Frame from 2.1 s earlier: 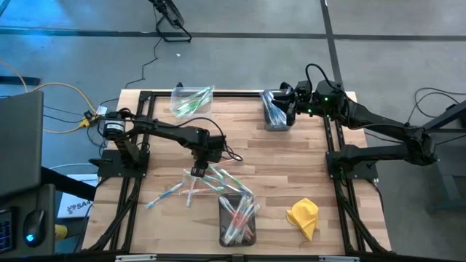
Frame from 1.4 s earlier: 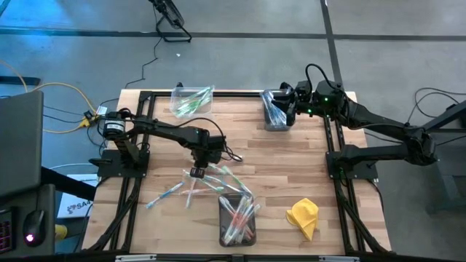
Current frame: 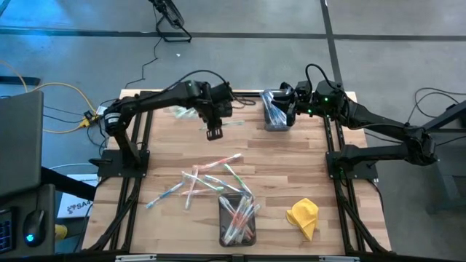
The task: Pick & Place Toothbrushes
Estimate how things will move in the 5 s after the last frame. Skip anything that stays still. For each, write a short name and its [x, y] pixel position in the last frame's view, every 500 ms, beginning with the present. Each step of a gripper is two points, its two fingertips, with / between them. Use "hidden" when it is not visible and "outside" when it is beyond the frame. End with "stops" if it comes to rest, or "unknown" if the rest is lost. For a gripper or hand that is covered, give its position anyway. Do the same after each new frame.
green wrapped toothbrush: [222, 125] [208, 105] [198, 94] [196, 98] [194, 101] stops
robot's left gripper: [219, 125]/[219, 126] [205, 102]/[205, 102] [196, 95]/[196, 95] [191, 99]/[191, 100] [190, 98]/[192, 100] [190, 100]/[194, 103] [197, 99]/[197, 100] [218, 116]/[218, 116] stops

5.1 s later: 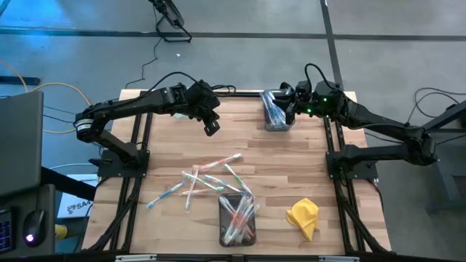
red wrapped toothbrush: [218, 162] [218, 162] [218, 162] [218, 162] [218, 162] [218, 162] [218, 162] [218, 162] [218, 162] [220, 149] [235, 129]
robot's left gripper: [218, 117]/[218, 118] [217, 134]/[217, 135] [214, 146]/[214, 147] [209, 151]/[211, 157] [209, 156]/[212, 163] [214, 157]/[217, 163] [211, 162]/[214, 168] [212, 161]/[214, 166] [214, 165]/[214, 165] [211, 151]/[211, 151] [225, 132]/[225, 132]
robot's right gripper: [272, 100]/[274, 98] [272, 101]/[274, 98] [272, 101]/[274, 98] [272, 102]/[274, 99] [273, 103]/[275, 100] [273, 104]/[275, 101] [273, 104]/[275, 101] [273, 104]/[275, 101] [273, 104]/[275, 101] [273, 104]/[275, 101] [275, 113]/[275, 110]

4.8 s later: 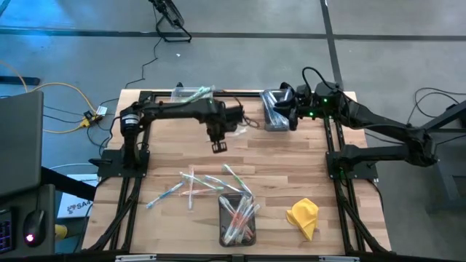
red wrapped toothbrush: [226, 137] [250, 117] [269, 103] [273, 106] [268, 108] [267, 108] stops
robot's left gripper: [217, 139]/[217, 139] [241, 121]/[241, 121] [262, 109]/[262, 110] [265, 116]/[265, 116] [265, 116]/[265, 117] [265, 117]/[265, 118] [265, 117]/[265, 118] [265, 117]/[265, 117] [266, 114]/[265, 121] [266, 113]/[265, 122] [261, 114]/[259, 124]
robot's right gripper: [273, 108]/[274, 105] [280, 114]/[280, 110] [281, 113]/[281, 110] [271, 110]/[272, 101] [269, 114]/[268, 104] [264, 114]/[262, 103] [264, 105]/[263, 102] stops

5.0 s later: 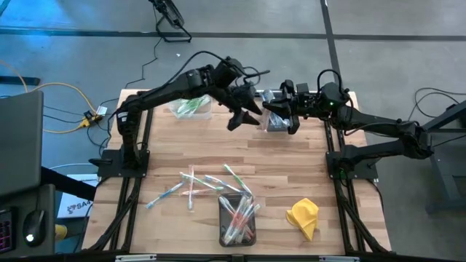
red wrapped toothbrush: [265, 111] [266, 116] [264, 133] [251, 153] [238, 173] [229, 196] [232, 214] [233, 219] [234, 220] stops
robot's left gripper: [261, 114]/[259, 124] [246, 108]/[243, 118] [235, 117]/[232, 126] [211, 127]/[209, 135] [198, 132]/[195, 141] stops
robot's right gripper: [263, 104]/[263, 104] [260, 112]/[260, 112] [258, 129]/[258, 128] [251, 142]/[251, 141] [233, 162]/[234, 162] [224, 195]/[224, 195] [229, 209]/[230, 209] [230, 218]/[232, 215] [230, 214]/[233, 209] [231, 181]/[232, 178] [223, 152]/[224, 150]

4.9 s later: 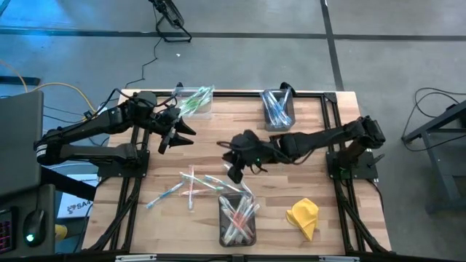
green wrapped toothbrush: [238, 180] [238, 180] [238, 180] [238, 180] [238, 180] [238, 180] [240, 177] [240, 165] [235, 145] [228, 130] [226, 128]
robot's left gripper: [196, 134]/[194, 143] [196, 134]/[194, 142] [197, 128]/[196, 136] [196, 128]/[196, 136] [196, 128]/[196, 136] [196, 128]/[196, 136] [196, 128]/[196, 136] [196, 128]/[196, 136] [196, 128]/[196, 136] [196, 128]/[196, 135] [206, 118]/[206, 126]
robot's right gripper: [224, 157]/[224, 155] [228, 148]/[228, 148] [230, 158]/[230, 158] [224, 163]/[224, 163] [224, 167]/[227, 160] [225, 171]/[229, 164] [227, 168]/[229, 164] [226, 165]/[227, 164] [220, 137]/[220, 137] [215, 113]/[215, 113] [213, 112]/[214, 112]

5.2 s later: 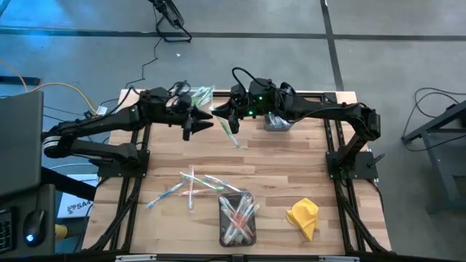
green wrapped toothbrush: [226, 128] [225, 125] [227, 121] [234, 110] [233, 112] [232, 113] stops
robot's left gripper: [213, 117]/[213, 124] [220, 124]/[221, 130] [227, 119]/[228, 125] [229, 117]/[228, 124] [231, 110]/[230, 117] [235, 111]/[235, 118] [235, 111]/[235, 118] [235, 114]/[235, 116] [235, 116]/[235, 117] stops
robot's right gripper: [213, 112]/[213, 111] [212, 109]/[213, 109] [213, 105]/[213, 104] [225, 91]/[225, 91] [222, 96]/[222, 95] [221, 96]/[221, 96] [219, 96]/[219, 95] [219, 95]/[219, 95] [219, 96]/[220, 95] [219, 101]/[221, 93] [240, 96]/[243, 85]

